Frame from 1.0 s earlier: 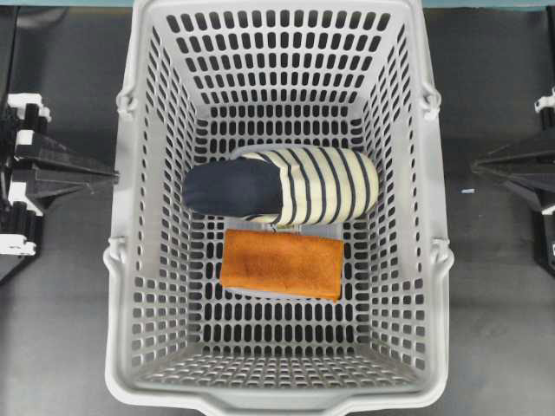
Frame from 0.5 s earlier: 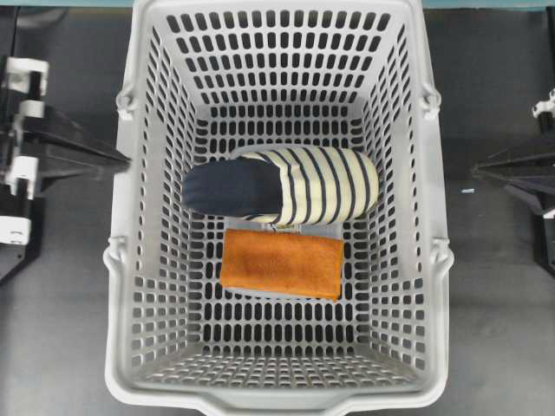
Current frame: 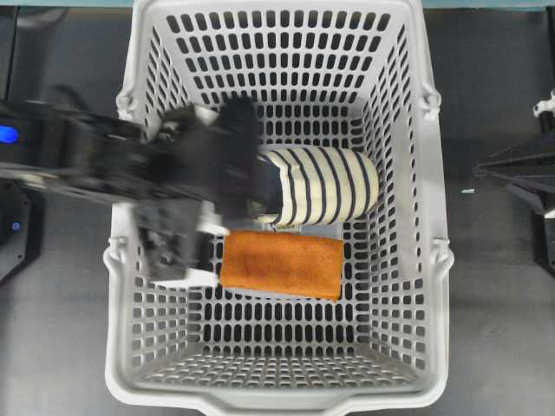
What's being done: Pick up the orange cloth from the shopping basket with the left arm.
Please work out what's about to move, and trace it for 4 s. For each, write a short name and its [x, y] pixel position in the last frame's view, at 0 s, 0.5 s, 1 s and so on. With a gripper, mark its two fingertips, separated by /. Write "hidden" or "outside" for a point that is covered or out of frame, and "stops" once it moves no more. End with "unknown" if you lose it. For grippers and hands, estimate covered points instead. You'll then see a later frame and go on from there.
orange cloth: [282, 264] [282, 264] [282, 265] [281, 266] [278, 267] [280, 258] [295, 236] [292, 214] [292, 209]
left gripper: [217, 177]/[208, 236] [261, 200]/[256, 262] [273, 223]/[268, 279] [271, 243]/[267, 274] [266, 250]/[264, 264] [266, 241]/[264, 255] [275, 222]/[272, 236] [267, 197]/[265, 211] [267, 194]/[265, 208]

